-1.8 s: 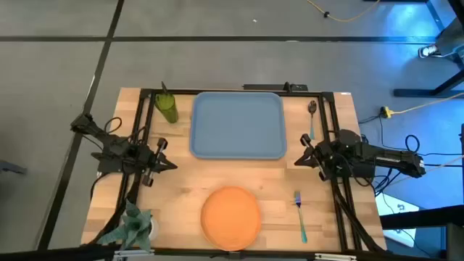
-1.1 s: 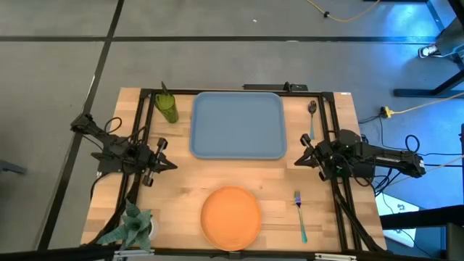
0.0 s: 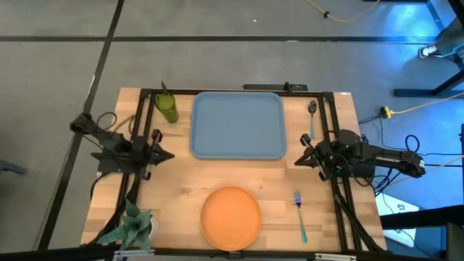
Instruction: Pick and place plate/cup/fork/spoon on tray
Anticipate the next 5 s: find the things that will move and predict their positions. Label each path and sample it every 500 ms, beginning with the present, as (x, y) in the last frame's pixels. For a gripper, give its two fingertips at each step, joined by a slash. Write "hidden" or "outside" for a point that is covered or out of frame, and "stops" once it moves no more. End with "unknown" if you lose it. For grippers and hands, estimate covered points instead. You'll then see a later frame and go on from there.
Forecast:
robot's left gripper: (173, 156)/(173, 156) (170, 138)/(170, 138) (169, 127)/(169, 127) (170, 123)/(170, 123) (172, 125)/(174, 126) (173, 108)/(176, 109) (176, 107)/(179, 108) (175, 105)/(179, 106) (169, 104)/(173, 105) stops
robot's right gripper: (295, 164)/(294, 163) (295, 164)/(294, 163) (297, 160)/(296, 159) (305, 153)/(305, 152) (301, 150)/(301, 149) stops

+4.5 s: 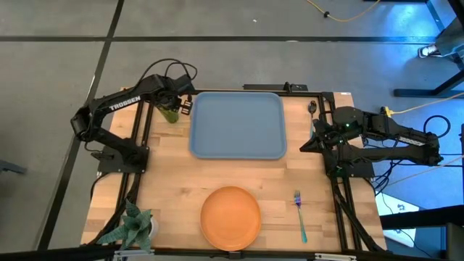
green translucent cup: (167, 108) (167, 108) (167, 108) (167, 108) (179, 104) (190, 99) (202, 95) (205, 98) stops
robot's left gripper: (170, 105)/(174, 106) (170, 104)/(174, 105) (172, 105)/(175, 106) (174, 108)/(177, 109) (177, 111)/(178, 112) (195, 98)/(195, 98) (210, 103)/(210, 103) stops

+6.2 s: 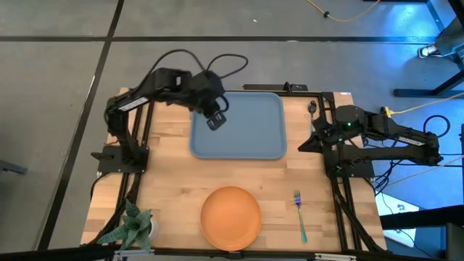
robot's left gripper: (218, 108)/(219, 109) (209, 127)/(210, 129) (197, 131)/(198, 133) (191, 134)/(192, 137) stops
robot's right gripper: (298, 150)/(298, 149) (287, 147)/(286, 146) (285, 158)/(285, 157) (273, 167)/(273, 166) (268, 172)/(268, 171) (254, 180)/(254, 177) (242, 183)/(242, 181) (238, 186)/(239, 184) (237, 185)/(238, 183) (236, 186)/(237, 184) (236, 189)/(236, 187)

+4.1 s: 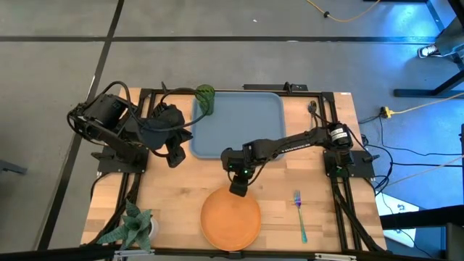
orange plate: (231, 218) (230, 218) (230, 218) (231, 218) (234, 210) (235, 186) (236, 156) (236, 127) stops
robot's left gripper: (192, 135)/(193, 137) (192, 135)/(193, 137) (192, 135)/(193, 137) (192, 135)/(193, 137) (192, 135)/(193, 137) (192, 136)/(192, 138) (192, 136)/(192, 138) (192, 130)/(193, 133) (192, 129)/(193, 131) (192, 129)/(193, 131) (194, 118)/(195, 120)
robot's right gripper: (237, 185)/(238, 182) (235, 187)/(236, 184) (236, 190)/(237, 187) (235, 188)/(235, 188) (239, 183)/(239, 182) (237, 152)/(237, 152) (244, 119)/(244, 119) (255, 110)/(255, 109) (257, 112)/(258, 111) (254, 108)/(256, 107) (259, 103)/(260, 102)

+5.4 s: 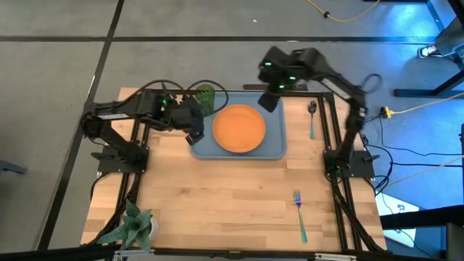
robot's right gripper: (268, 99)/(268, 99) (311, 110)/(311, 110) (311, 120)/(315, 119) (308, 120)/(313, 120) (309, 126)/(314, 126) (302, 121)/(307, 121) (309, 117)/(314, 118) (309, 119)/(314, 119) (310, 118)/(315, 118) (310, 120)/(314, 120) (310, 121)/(311, 121)

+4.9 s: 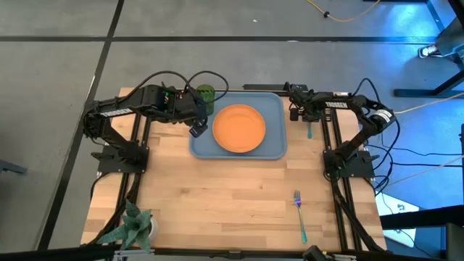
spoon with teal handle: (310, 119) (307, 122) (303, 129) (301, 131) (293, 126) (283, 124) (275, 125) (269, 127) stops
robot's right gripper: (310, 121)/(311, 121) (306, 123)/(307, 123) (300, 128)/(301, 128) (300, 130)/(301, 129) (291, 123)/(292, 122) (278, 121)/(279, 121) (268, 125)/(268, 125) stops

